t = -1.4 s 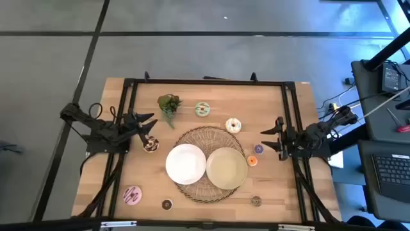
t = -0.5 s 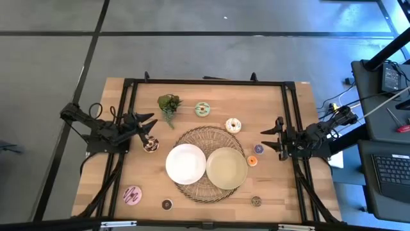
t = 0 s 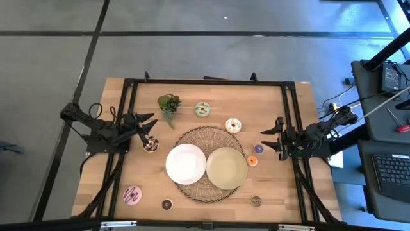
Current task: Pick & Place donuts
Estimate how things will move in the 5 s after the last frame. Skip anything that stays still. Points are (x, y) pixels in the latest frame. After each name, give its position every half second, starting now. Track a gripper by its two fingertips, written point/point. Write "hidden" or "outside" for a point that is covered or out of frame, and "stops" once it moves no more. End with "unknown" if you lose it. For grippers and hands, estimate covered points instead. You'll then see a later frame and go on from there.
robot's right gripper: (261, 142)/(261, 133) (261, 141)/(261, 132) (262, 141)/(261, 132) (260, 143)/(260, 135) (261, 145)/(260, 138) (261, 147)/(259, 140) (255, 139)/(256, 135) (255, 131)/(257, 129) (258, 135)/(260, 133) (257, 138)/(262, 133) (257, 143)/(263, 138)

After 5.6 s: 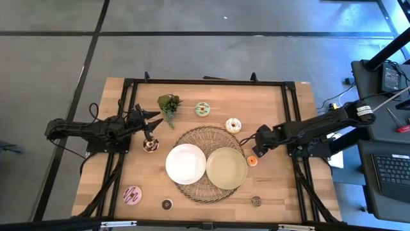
robot's right gripper: (259, 149)/(264, 145) (257, 148)/(258, 147) (233, 144)/(233, 143) (226, 160)/(226, 159) (226, 162)/(227, 161) (227, 164)/(228, 162) (226, 165)/(229, 159) (226, 165)/(229, 159) (244, 159)/(248, 153) (249, 153)/(254, 148) (253, 161)/(257, 156)

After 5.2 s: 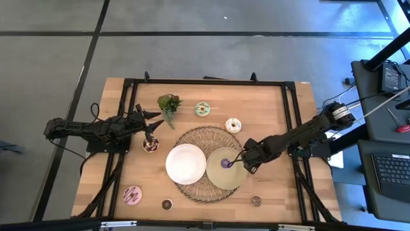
robot's right gripper: (254, 160)/(257, 156) (252, 160)/(256, 155) (253, 160)/(255, 158) (245, 159)/(246, 158) (230, 160)/(230, 160) (225, 176)/(225, 176) (227, 174)/(227, 174) (227, 175)/(227, 174) (225, 176)/(228, 171) (229, 164)/(232, 157) (237, 148)/(240, 142)

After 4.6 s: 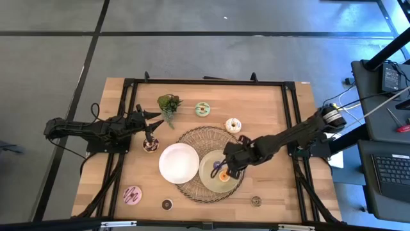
chocolate donut with sprinkles: (151, 144) (151, 144) (151, 144) (151, 144) (151, 144) (151, 144) (151, 144) (156, 141) (170, 139) (174, 153) (173, 154)
robot's left gripper: (162, 114)/(164, 120) (162, 116)/(165, 122) (160, 113)/(164, 119) (156, 125)/(160, 129) (146, 134)/(152, 138) (145, 137)/(150, 141) (144, 139)/(149, 142) (149, 141)/(150, 141) (170, 134)/(170, 134) (171, 152)/(171, 152) (170, 153)/(171, 154)
robot's right gripper: (228, 160)/(231, 154) (237, 146)/(240, 140) (237, 130)/(240, 125) (237, 129)/(240, 123) (237, 128)/(239, 122) (236, 129)/(239, 123) (236, 132)/(238, 126) stops

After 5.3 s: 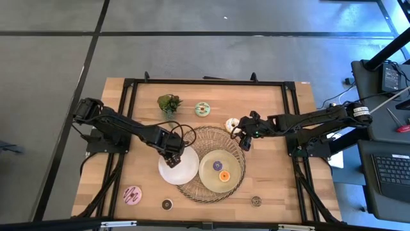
robot's left gripper: (169, 152)/(171, 154) (168, 148)/(170, 151) (166, 145)/(170, 150) (162, 153)/(165, 159) (153, 169)/(153, 176) (139, 182)/(138, 190) (135, 186)/(133, 193) (137, 188)/(136, 195) (136, 189)/(136, 195) (136, 191)/(136, 192) (164, 171)/(165, 172)

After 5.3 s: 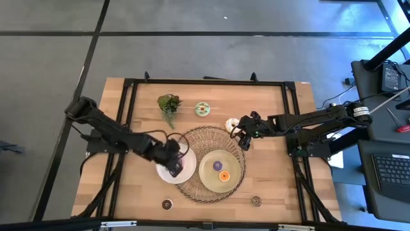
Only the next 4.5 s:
pink donut with drizzle: (174, 164) (179, 167) hidden (181, 173) stops
robot's left gripper: (178, 161)/(178, 162) (182, 164)/(183, 165) (182, 168)/(182, 169) (181, 168)/(182, 170) (179, 166)/(182, 170) (175, 164)/(179, 170) (175, 163)/(180, 171) (177, 157)/(183, 165) (180, 151)/(185, 160) (183, 171)/(183, 182)

